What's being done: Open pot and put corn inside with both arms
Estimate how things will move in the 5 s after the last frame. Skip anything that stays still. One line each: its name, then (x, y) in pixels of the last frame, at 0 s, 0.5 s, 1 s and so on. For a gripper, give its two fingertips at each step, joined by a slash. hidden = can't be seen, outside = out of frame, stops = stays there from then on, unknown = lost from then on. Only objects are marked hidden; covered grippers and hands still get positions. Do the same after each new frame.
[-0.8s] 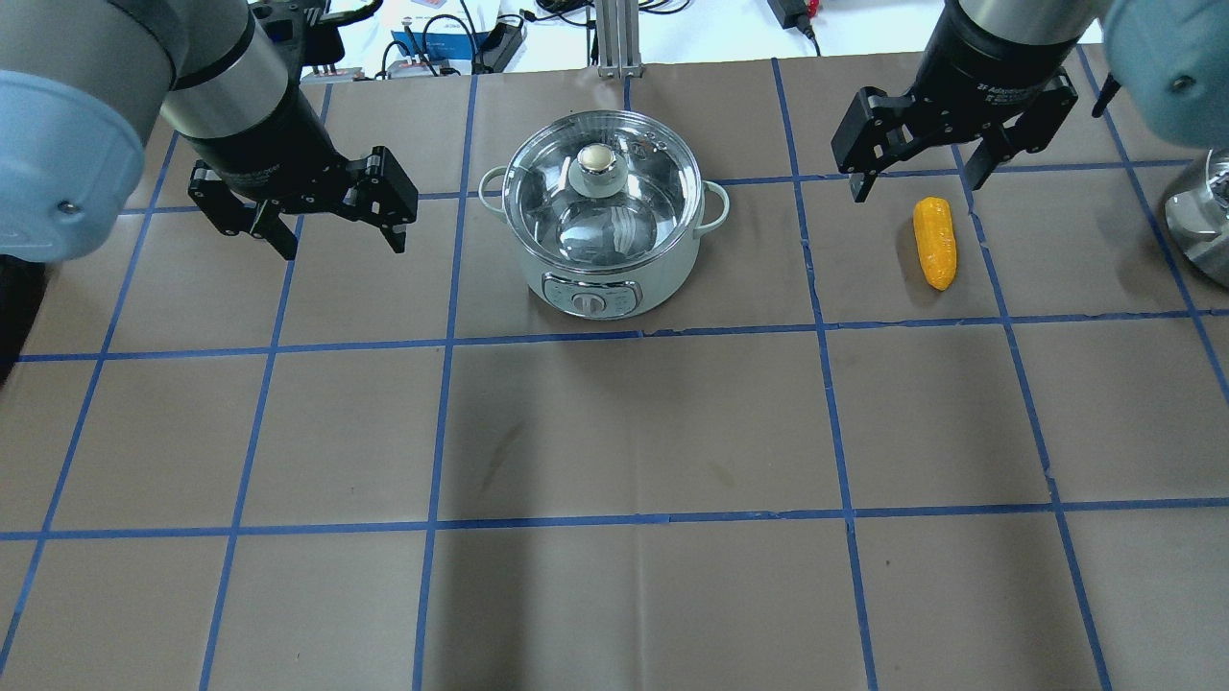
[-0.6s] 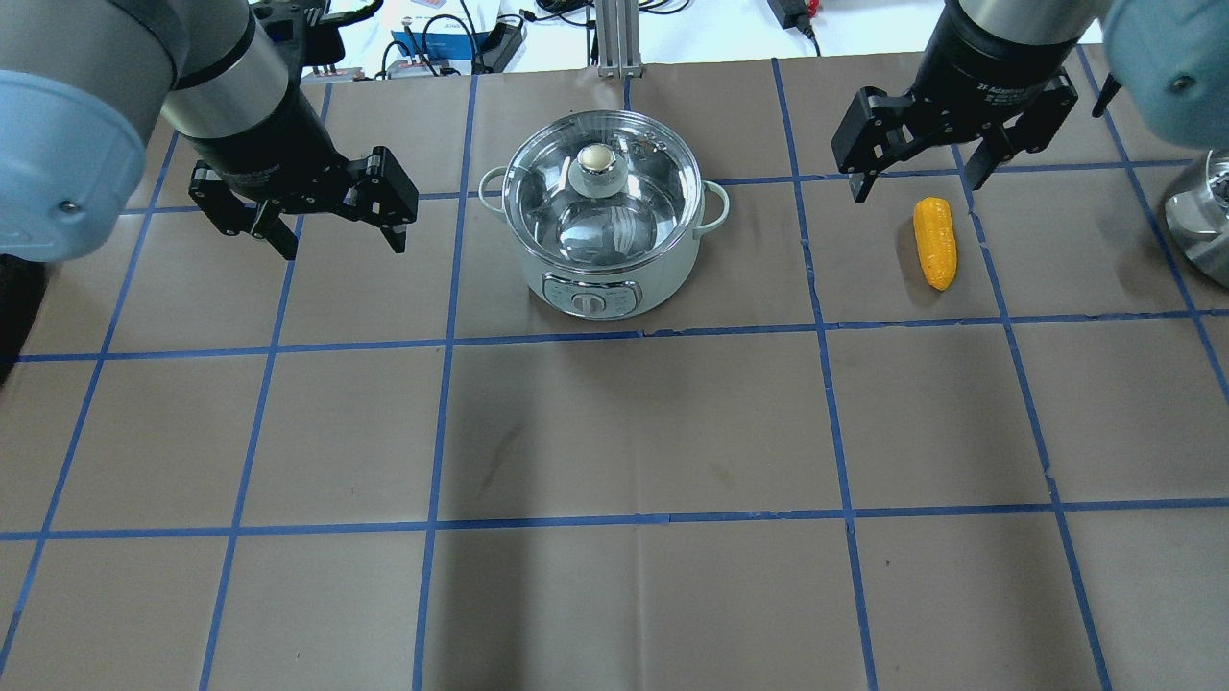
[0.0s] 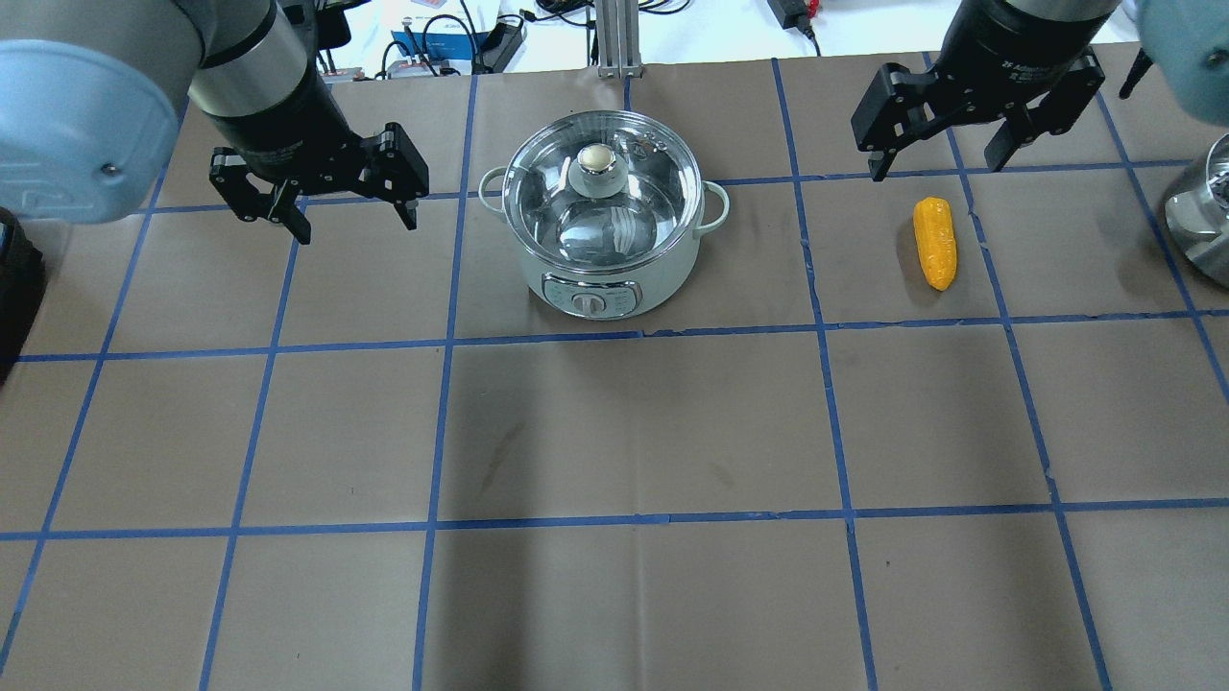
glass pot lid: (603, 186) (603, 186) (603, 186) (603, 186) (603, 186) (551, 174) (485, 159) (400, 166) (355, 230) (365, 265) (369, 269)
yellow corn cob: (935, 242) (935, 242) (935, 242) (935, 241) (935, 240) (893, 223) (840, 201) (747, 177) (625, 190) (607, 217) (607, 217)
robot's left gripper: (312, 235)/(409, 222) (401, 152)/(489, 135) (522, 151)/(599, 134) (560, 165)/(632, 148) (562, 171)/(632, 155) (579, 170)/(617, 162) (540, 132)/(581, 123) (371, 140)/(413, 134) (325, 210)/(362, 207) (338, 245)/(372, 243) (316, 235)/(379, 232)
robot's right gripper: (876, 173)/(982, 165) (898, 174)/(987, 171) (925, 191)/(996, 187) (904, 233)/(962, 230) (918, 240)/(944, 239) (957, 201)/(986, 200) (934, 191)/(964, 192) (731, 166)/(760, 164) (602, 182)/(630, 179) (592, 208)/(618, 205) (594, 215)/(623, 212)

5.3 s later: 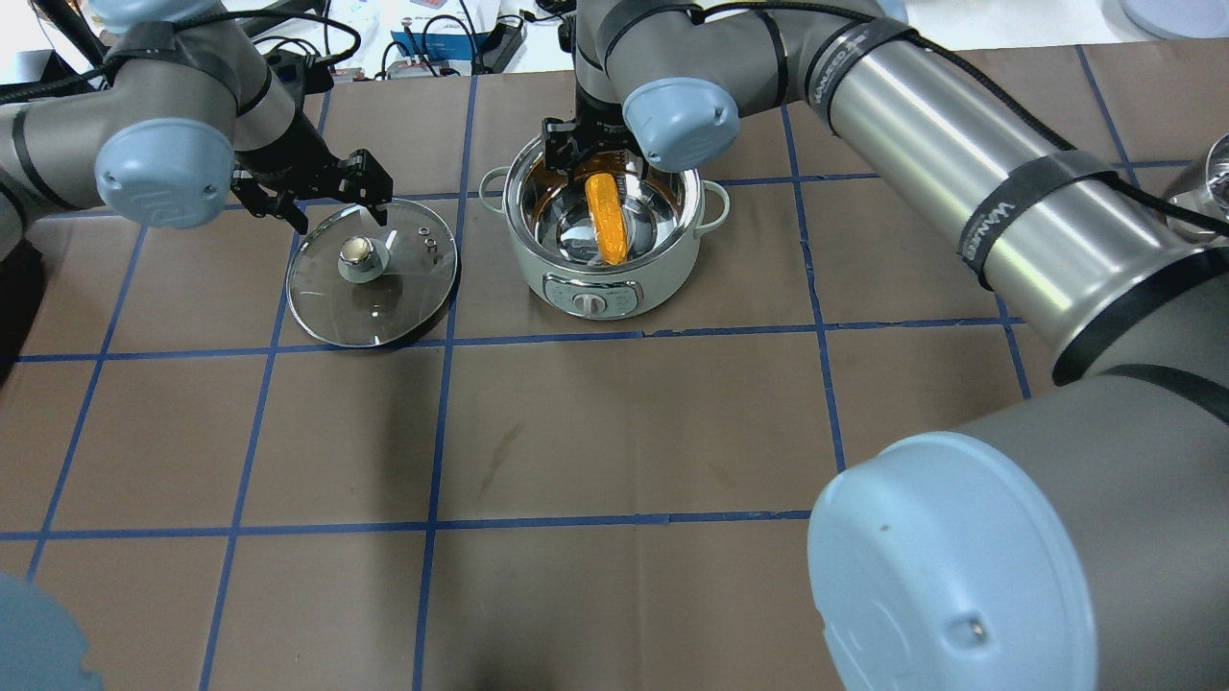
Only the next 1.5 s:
robot's left gripper: (311, 227)/(383, 220) (330, 213)/(417, 209) (317, 226)/(409, 223) (311, 230)/(404, 226)
robot's right gripper: (578, 180)/(639, 174) (625, 151)/(715, 144) (757, 216)/(864, 213) (830, 197)/(942, 197)

